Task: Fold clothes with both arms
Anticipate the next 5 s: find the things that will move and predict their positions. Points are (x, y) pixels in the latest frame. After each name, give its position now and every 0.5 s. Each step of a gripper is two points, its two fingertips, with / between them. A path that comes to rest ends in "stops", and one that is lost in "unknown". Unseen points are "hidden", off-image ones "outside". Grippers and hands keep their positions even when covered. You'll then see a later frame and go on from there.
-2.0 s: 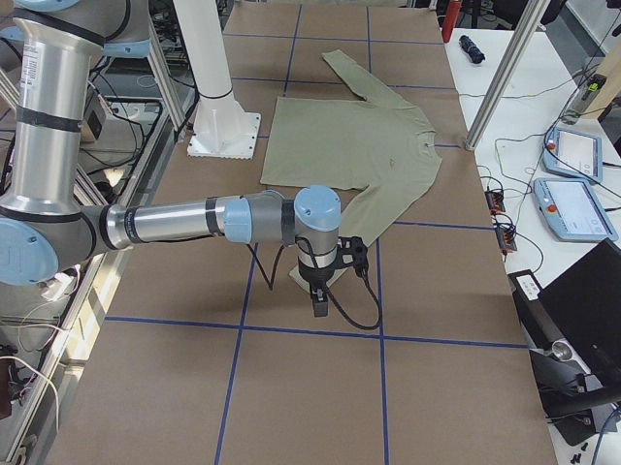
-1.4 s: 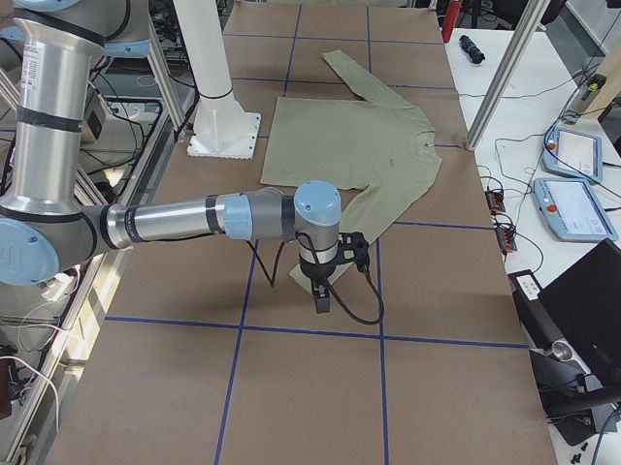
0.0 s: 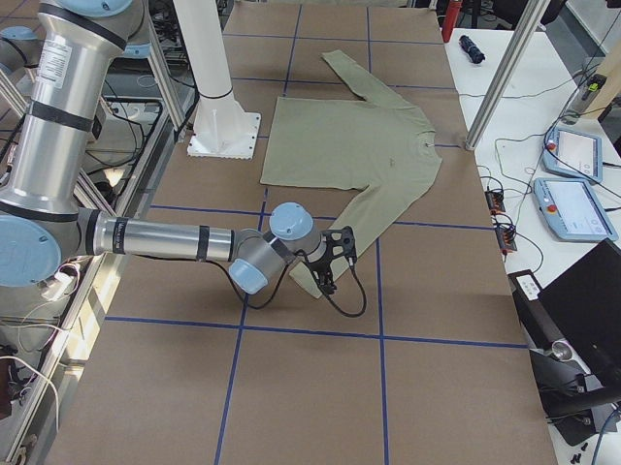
robot's right gripper: (330, 258)/(334, 287) (327, 270)/(329, 292) (326, 278)/(328, 298) (323, 279)/(325, 300) (322, 280)/(324, 298) (321, 285)/(321, 293) (320, 289)/(320, 289) (325, 278)/(325, 278) (341, 236)/(341, 236) (372, 168)/(372, 169) (394, 108)/(394, 109)

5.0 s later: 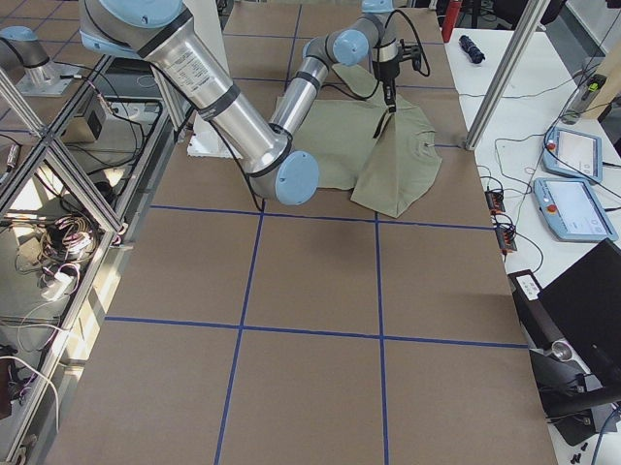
robot's left gripper: outside outside outside outside outside outside outside (346, 17)/(335, 24) (333, 40)/(323, 47) (328, 50)/(318, 58) (328, 52)/(320, 59)
robot's right gripper: (393, 112)/(393, 112) (393, 84)/(393, 84) (384, 75)/(384, 75) (380, 69)/(380, 69) (381, 68)/(380, 72) (392, 61)/(388, 74) (412, 82)/(413, 98) (421, 129)/(429, 149) (399, 171)/(409, 195) (392, 177)/(402, 201) (392, 176)/(401, 200)

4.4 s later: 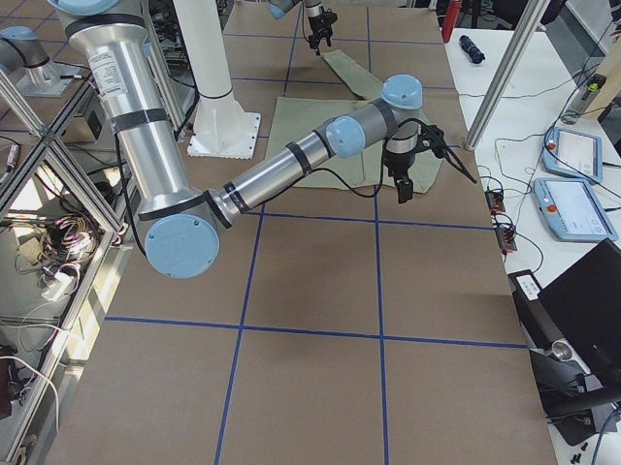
robot's left gripper: (329, 49)/(318, 57) (328, 51)/(319, 59) (327, 54)/(321, 59) (326, 55)/(321, 59) (326, 56)/(326, 56) (338, 55)/(337, 55) (370, 63)/(370, 63) (397, 78)/(397, 78) (390, 119)/(390, 119) (361, 148)/(361, 149) (351, 154)/(351, 154)

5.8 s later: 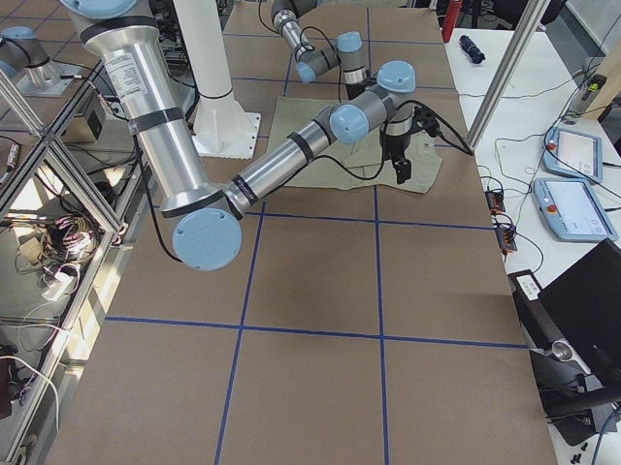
robot's left gripper: (368, 124)/(358, 133) (381, 81)/(369, 91) (382, 65)/(368, 73) stops
robot's right gripper: (388, 161)/(400, 182) (378, 143)/(390, 160) (374, 137)/(382, 150) (370, 141)/(375, 149) (365, 145)/(369, 151) (361, 148)/(365, 153) (361, 150)/(364, 153) (362, 151)/(363, 153) (368, 153)/(368, 153) (378, 166)/(378, 166) (378, 174)/(379, 175)

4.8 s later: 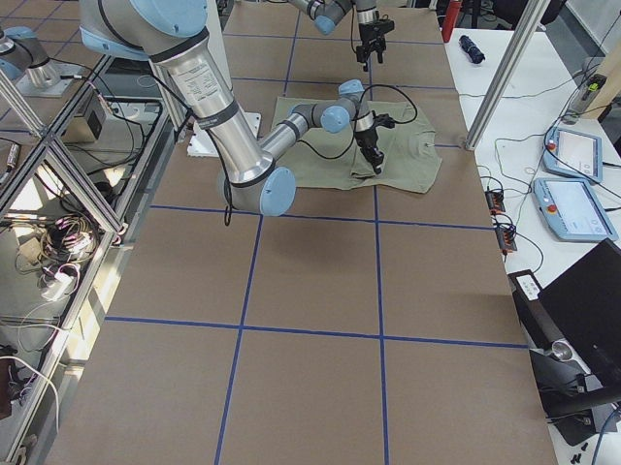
robot's left gripper: (379, 66)/(366, 73) (379, 65)/(366, 73) (362, 65)/(355, 71) (326, 75)/(324, 79) (298, 91)/(301, 94) (286, 93)/(289, 96) (281, 94)/(283, 97) (280, 95)/(282, 99) (279, 96)/(281, 100) stops
robot's right gripper: (378, 173)/(379, 174) (375, 167)/(381, 173) (356, 149)/(362, 165) (320, 146)/(317, 167) (296, 154)/(287, 174) (291, 153)/(280, 174) stops

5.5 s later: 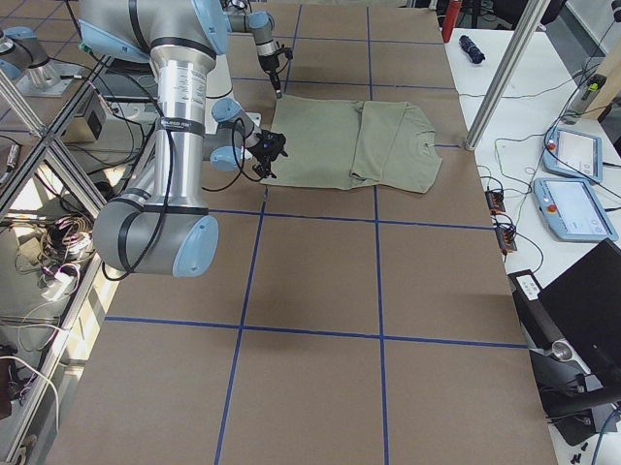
robot's left gripper: (279, 99)/(279, 100) (279, 94)/(279, 94) (278, 94)/(278, 94) (278, 94)/(278, 94) (278, 94)/(278, 95) (278, 94)/(278, 95) (278, 95)/(278, 95) (277, 94)/(278, 94) (274, 70)/(274, 70) (294, 61)/(293, 61) (332, 69)/(332, 69)
robot's right gripper: (286, 157)/(276, 177) (278, 160)/(268, 175) (275, 162)/(265, 176) (275, 170)/(265, 184) (275, 173)/(267, 185) (274, 174)/(269, 182) (270, 174)/(267, 179) (268, 174)/(268, 174) (258, 147)/(258, 147) (275, 131)/(275, 131) (321, 138)/(321, 139)

